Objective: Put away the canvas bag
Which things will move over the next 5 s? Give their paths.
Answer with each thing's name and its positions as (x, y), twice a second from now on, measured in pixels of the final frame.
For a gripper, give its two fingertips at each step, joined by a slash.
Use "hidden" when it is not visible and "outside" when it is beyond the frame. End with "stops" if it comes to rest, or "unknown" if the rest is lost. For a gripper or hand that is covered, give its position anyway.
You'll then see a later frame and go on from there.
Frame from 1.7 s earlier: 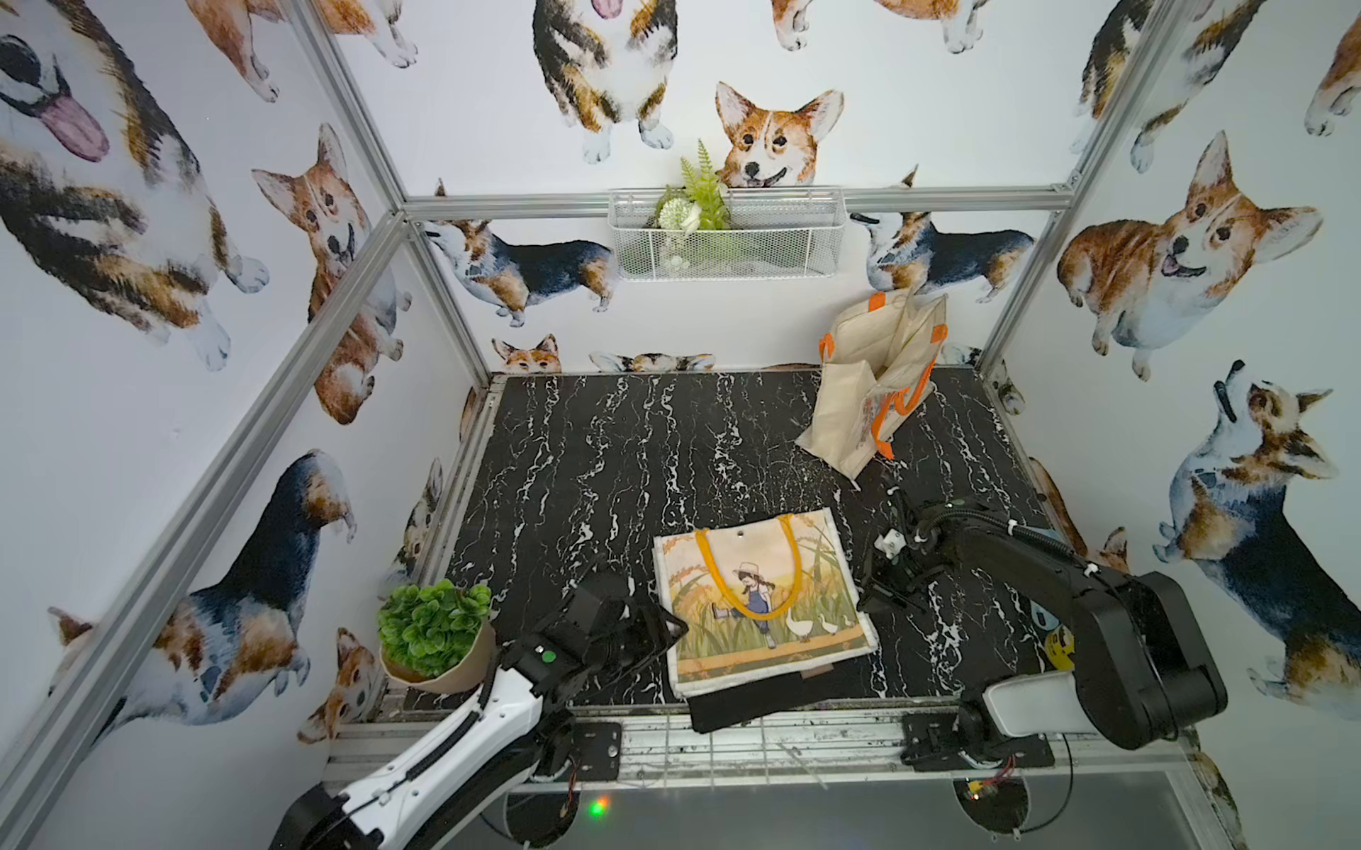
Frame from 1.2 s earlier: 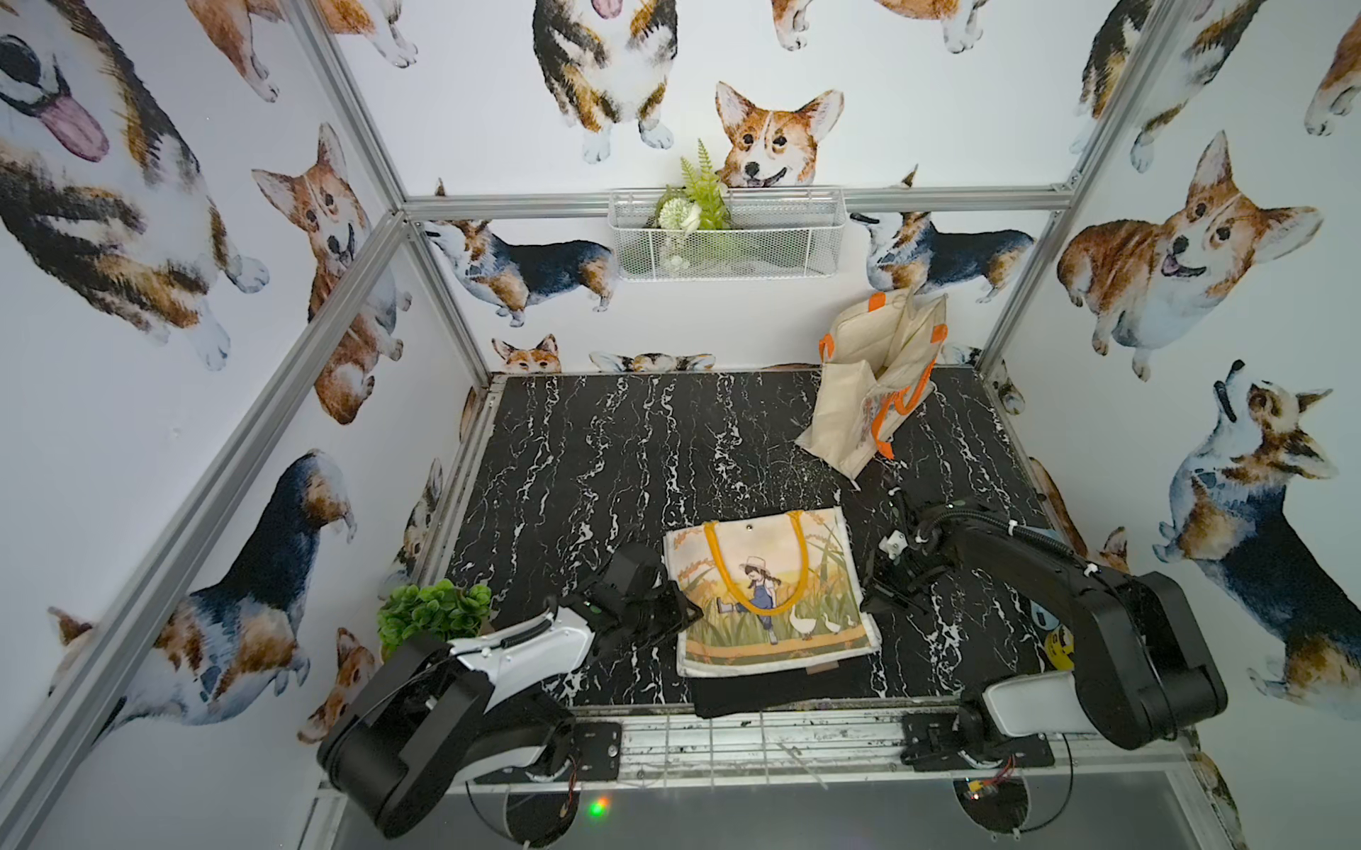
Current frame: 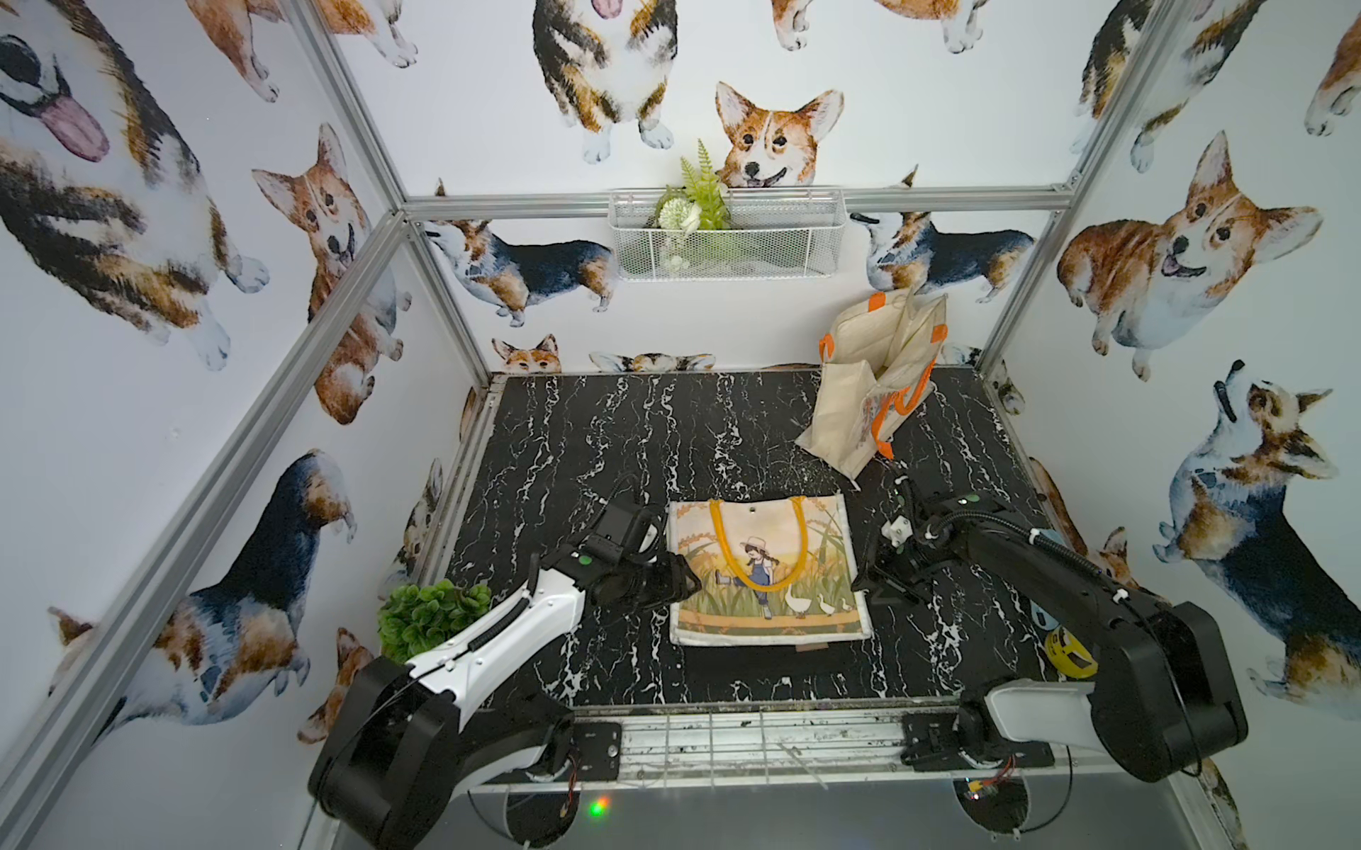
robot's left gripper: (674, 594)/(700, 585) (667, 633)/(692, 622) (690, 646)/(692, 645) (700, 647)/(700, 646) (699, 656)/(699, 655) (681, 653)/(705, 645) (712, 623)/(713, 623) (722, 625)/(722, 625) (720, 617)/(720, 617) (705, 617)/(705, 617) (696, 614)/(696, 614)
robot's right gripper: (853, 586)/(870, 598) (856, 603)/(874, 614) (847, 606)/(861, 615) (844, 603)/(857, 613) (850, 608)/(851, 609) (854, 584)/(871, 594) (820, 591)/(827, 595) (779, 602)/(780, 603) (800, 595)/(802, 596) (824, 606)/(826, 608) (849, 615)/(853, 618)

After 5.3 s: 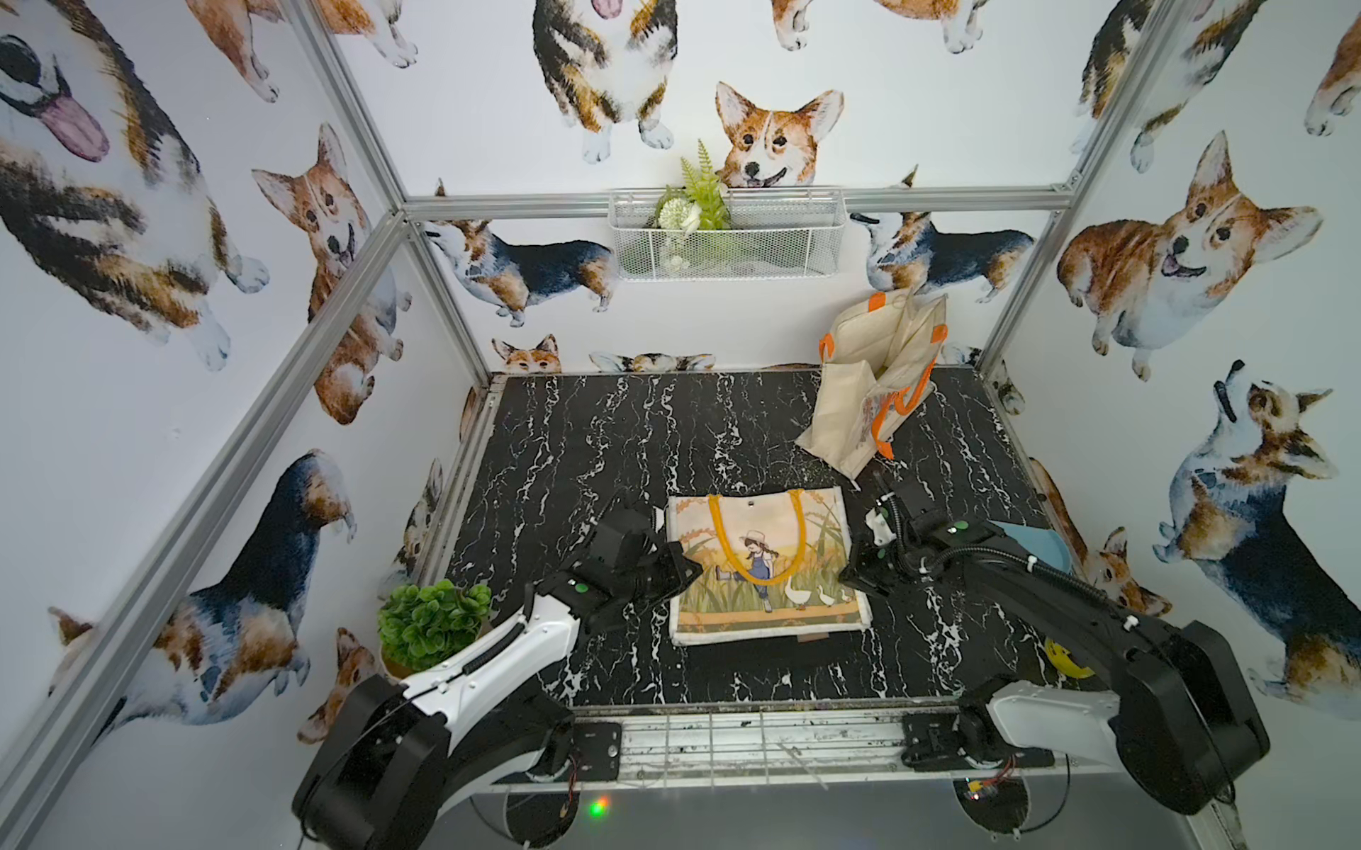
printed canvas tote bag with yellow handles: (766, 565) (766, 565) (767, 568) (768, 569) (767, 571) (764, 569) (759, 566) (755, 563) (757, 560) (761, 555) (761, 457)
robot's left gripper: (701, 569)/(701, 569) (688, 583)/(688, 583) (677, 580)/(677, 580) (697, 515)/(697, 515) (683, 529)/(683, 529) (654, 601)/(674, 582) (645, 635)/(666, 608) (666, 628)/(687, 605) (670, 617)/(681, 605) (677, 601)/(679, 599) (692, 483)/(694, 482)
robot's right gripper: (840, 577)/(845, 580) (835, 581)/(837, 583) (847, 583)/(850, 584) (820, 516)/(823, 518) (819, 522)/(830, 530) (851, 601)/(873, 618) (855, 616)/(880, 636) (842, 611)/(855, 625) (854, 611)/(856, 613) (860, 598)/(862, 600) (846, 470)/(848, 472)

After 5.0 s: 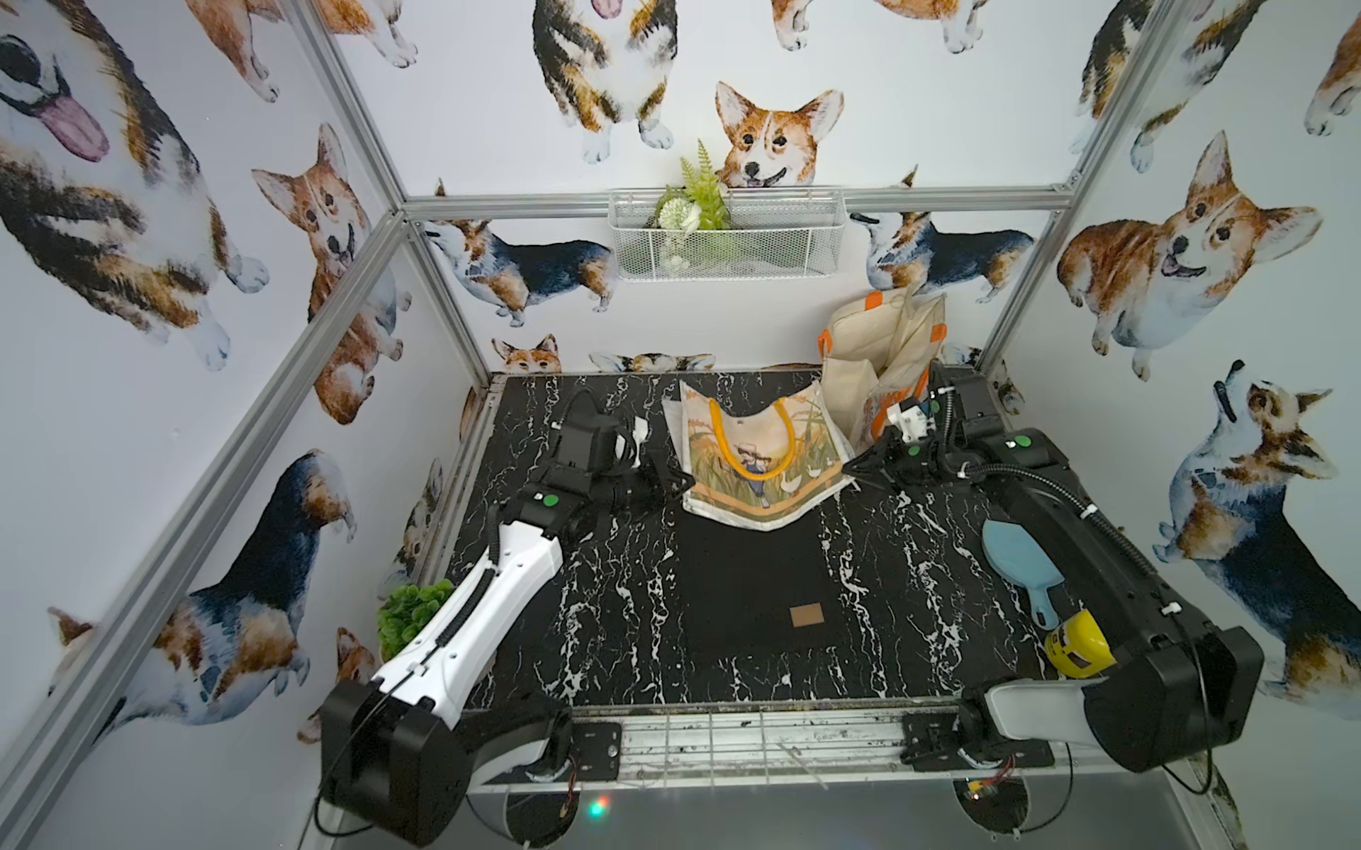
printed canvas tote bag with yellow handles: (761, 457) (757, 535) (757, 444) (757, 505) (755, 535) (759, 545) (761, 566) (761, 579) stops
robot's left gripper: (692, 483)/(694, 482) (676, 564)/(678, 563) (683, 469)/(684, 467) (676, 513)/(677, 512) (674, 571)/(676, 570) (673, 576)/(675, 575) (672, 607)/(673, 606) (664, 627)/(677, 613) (662, 621)/(676, 607) (706, 623)/(708, 622) (717, 626)/(717, 626)
robot's right gripper: (846, 469)/(848, 471) (851, 551)/(853, 553) (850, 459)/(851, 461) (842, 502)/(844, 504) (853, 554)/(855, 556) (860, 553)/(862, 555) (863, 594)/(865, 596) (859, 597)/(873, 613) (867, 605)/(882, 621) (821, 609)/(822, 610) (805, 591)/(806, 591)

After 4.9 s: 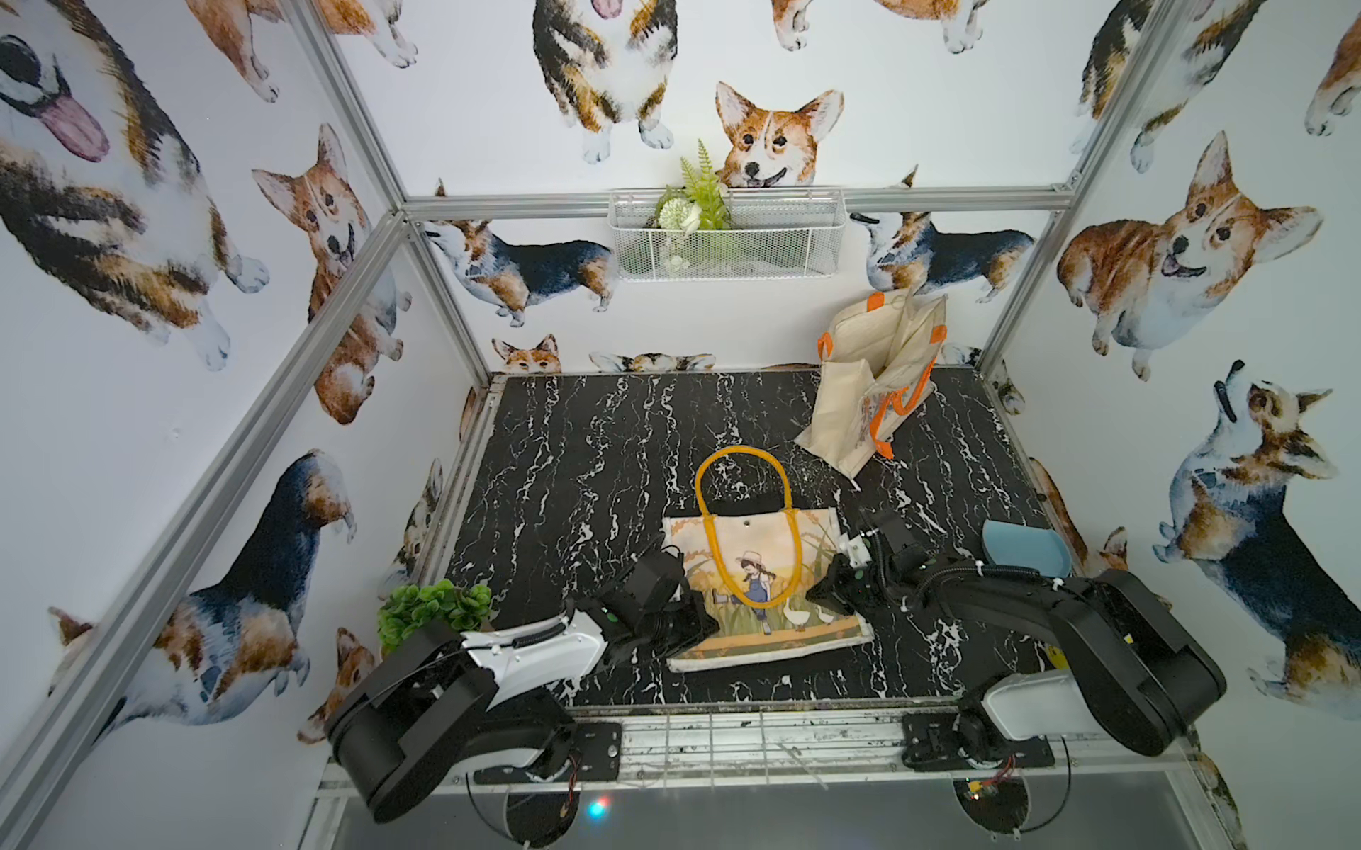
robot's left gripper: (716, 627)/(716, 626) (721, 625)/(721, 625) (717, 623)/(717, 623) (672, 613)/(696, 603) (664, 632)/(689, 622) (672, 622)/(696, 613) (665, 614)/(690, 605) (689, 580)/(689, 580) (695, 598)/(695, 597) (700, 603)/(700, 603) (723, 551)/(723, 551)
robot's right gripper: (811, 594)/(811, 595) (783, 583)/(783, 583) (773, 455)/(773, 455) (835, 561)/(859, 570) (844, 610)/(870, 619) (839, 613)/(861, 624) (851, 607)/(875, 619) (836, 575)/(840, 577) (828, 594)/(828, 594) (828, 602)/(829, 602) (796, 532)/(797, 532)

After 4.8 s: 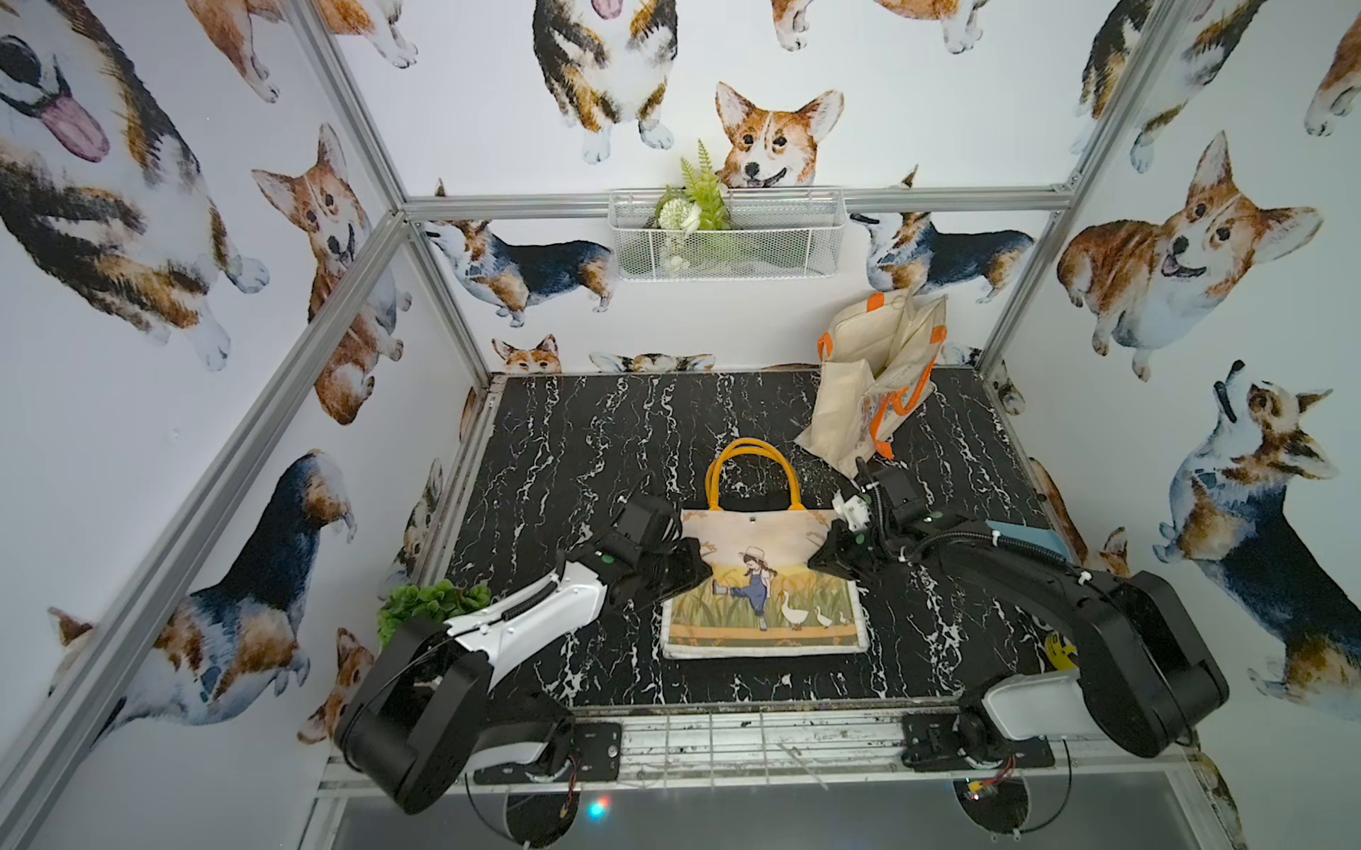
robot's left gripper: (711, 571)/(711, 571) (725, 566)/(725, 566) (723, 570)/(723, 570) (702, 582)/(702, 582) (701, 613)/(701, 613) (694, 622)/(694, 622) (691, 625)/(691, 625) (694, 634)/(694, 634) (697, 646)/(698, 646) (692, 647)/(692, 647) (677, 648)/(677, 648)
robot's right gripper: (810, 562)/(811, 563) (793, 544)/(793, 544) (808, 560)/(809, 560) (824, 565)/(824, 566) (799, 604)/(800, 604) (811, 609)/(812, 610) (836, 611)/(838, 612) (854, 612)/(856, 613) (823, 640)/(826, 641) (851, 646)/(854, 648) (861, 633)/(865, 635)

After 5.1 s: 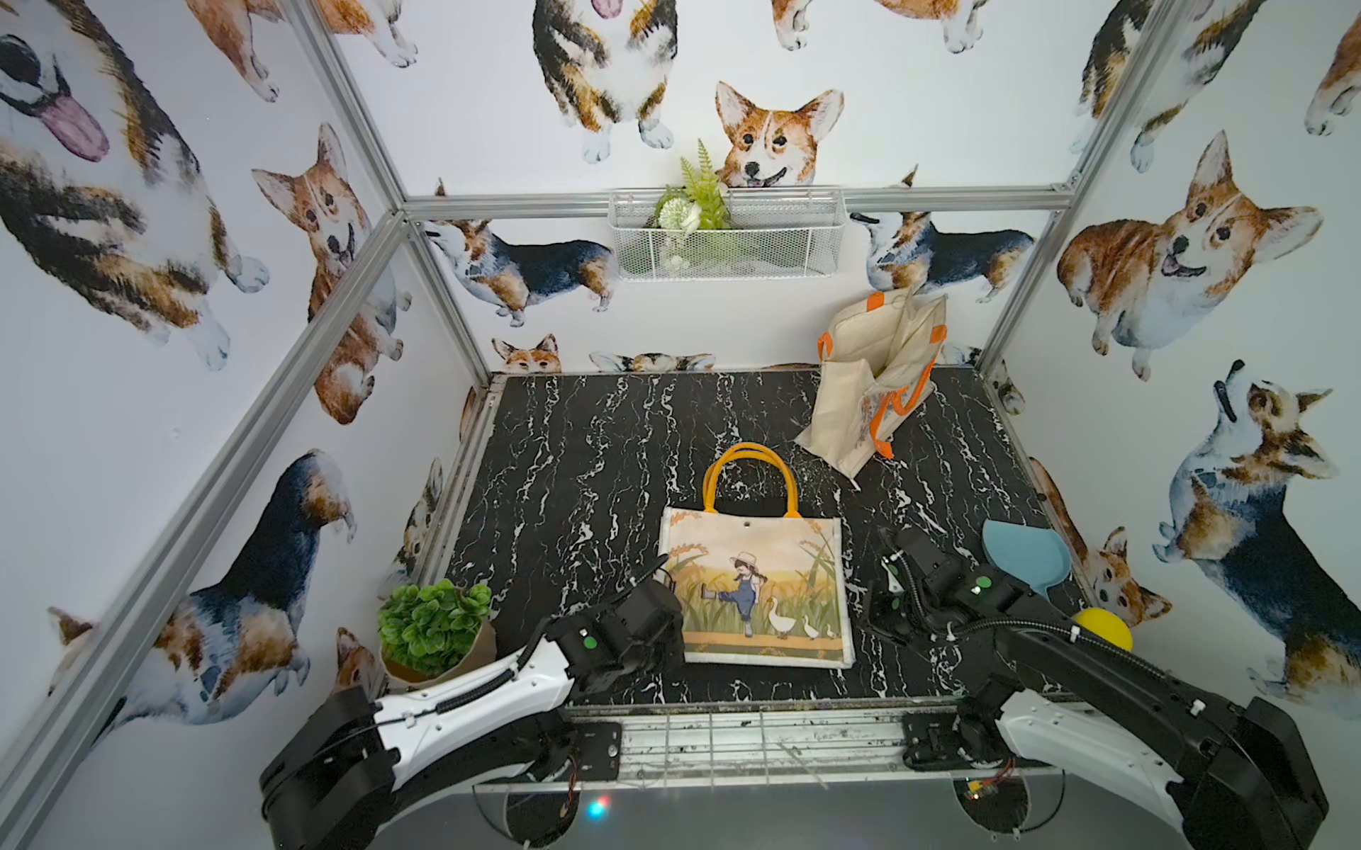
robot's left gripper: (675, 649)/(675, 649) (673, 650)/(673, 650) (667, 654)/(667, 654) (649, 661)/(660, 657) (638, 666)/(654, 658) (620, 678)/(635, 670) (644, 658)/(658, 651) (657, 655)/(668, 650) (661, 648)/(670, 644) (669, 612)/(689, 606) (686, 602)/(704, 598)
robot's right gripper: (858, 622)/(862, 624) (803, 610)/(806, 611) (798, 619)/(801, 621) (798, 618)/(801, 619) (793, 620)/(797, 621) (793, 619)/(797, 620) (812, 605)/(815, 606) (822, 577)/(825, 578) (822, 549)/(825, 550) (853, 407)/(896, 432) (858, 361)/(904, 385)

